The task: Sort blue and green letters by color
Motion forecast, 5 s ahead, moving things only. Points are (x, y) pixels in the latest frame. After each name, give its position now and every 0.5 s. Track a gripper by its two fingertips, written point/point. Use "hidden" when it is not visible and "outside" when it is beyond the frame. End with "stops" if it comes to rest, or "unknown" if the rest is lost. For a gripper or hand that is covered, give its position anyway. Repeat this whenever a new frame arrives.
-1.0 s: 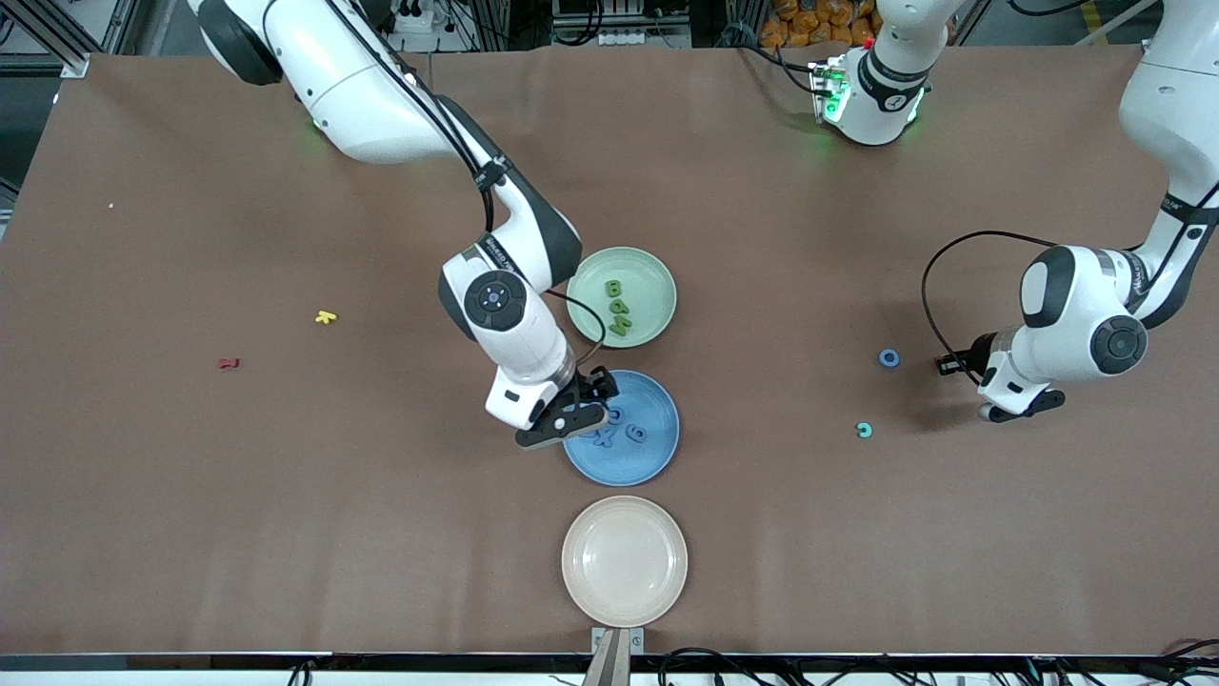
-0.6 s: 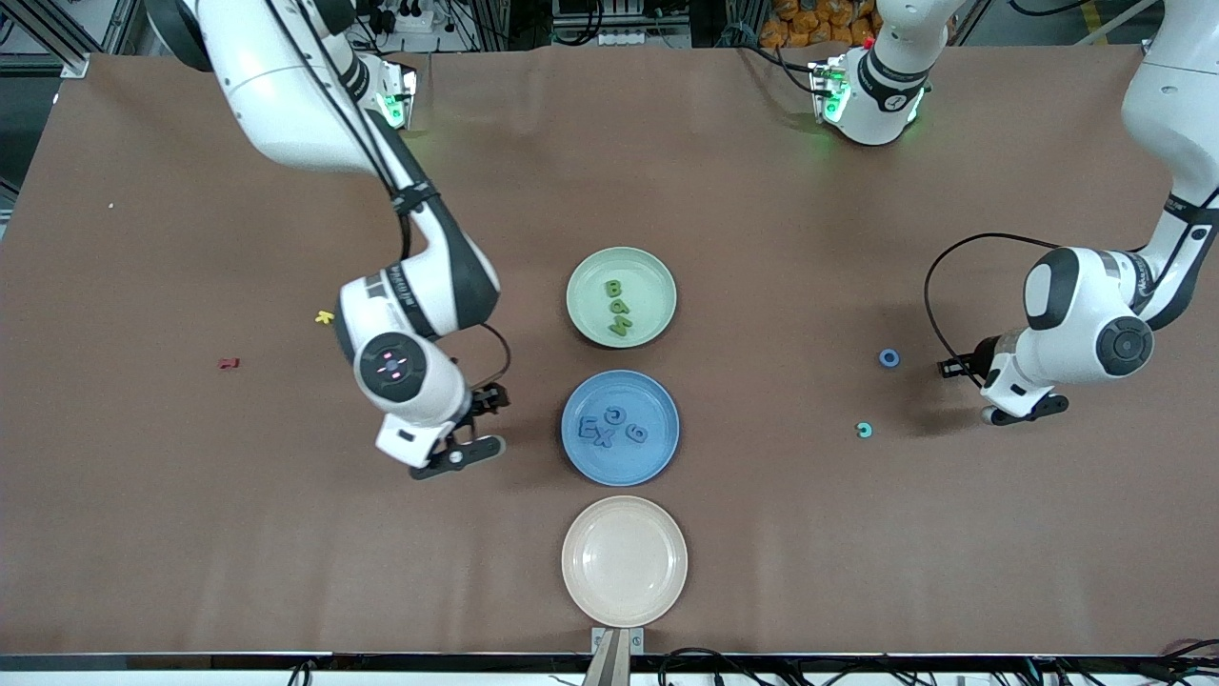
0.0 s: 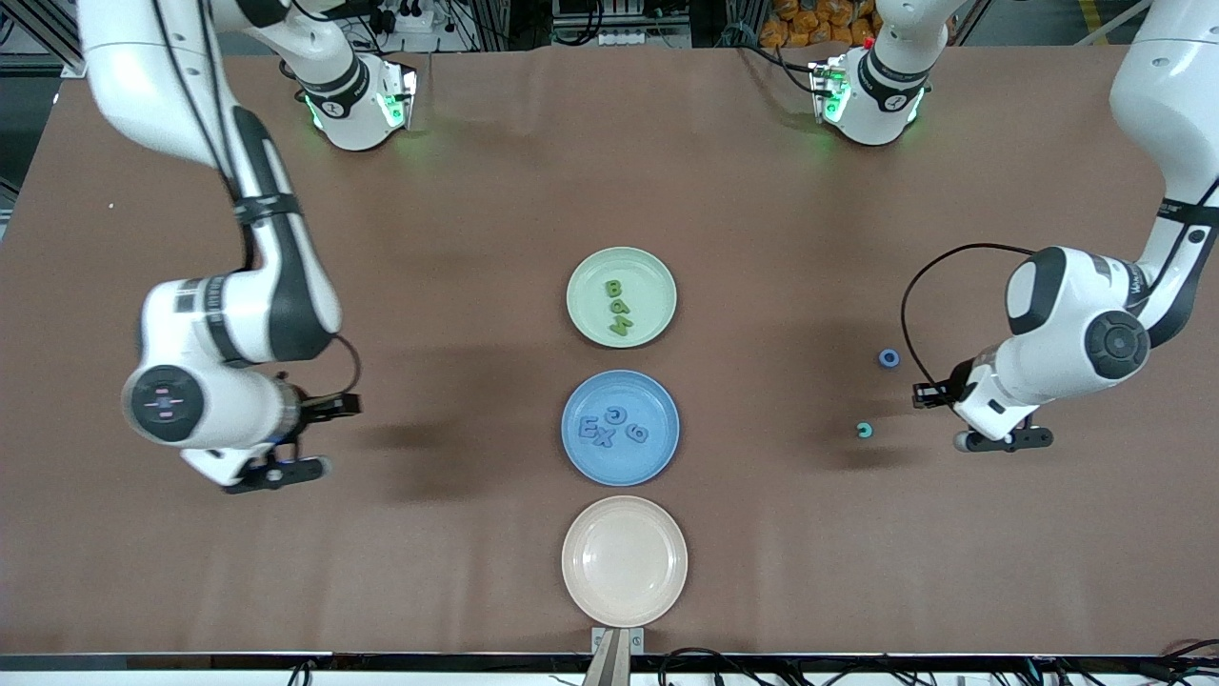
robot's left gripper: (919, 403)/(933, 402) (848, 389)/(863, 388) (739, 350)/(753, 346) (640, 315)/(653, 310) (616, 314)/(634, 305) (603, 335)/(651, 316) (665, 362)/(726, 355) (784, 353)/(859, 357) (905, 300)/(985, 299) (995, 276)/(1076, 270) (1040, 263)/(1121, 257)
robot's right gripper: (294, 420)/(353, 409) (174, 411)/(234, 409) (102, 399)/(165, 405) (60, 368)/(124, 386) (6, 328)/(75, 346) outside/(42, 306) (10, 291)/(83, 307) (24, 293)/(98, 307) (30, 293)/(104, 306) (39, 293)/(114, 305) (43, 293)/(118, 305)

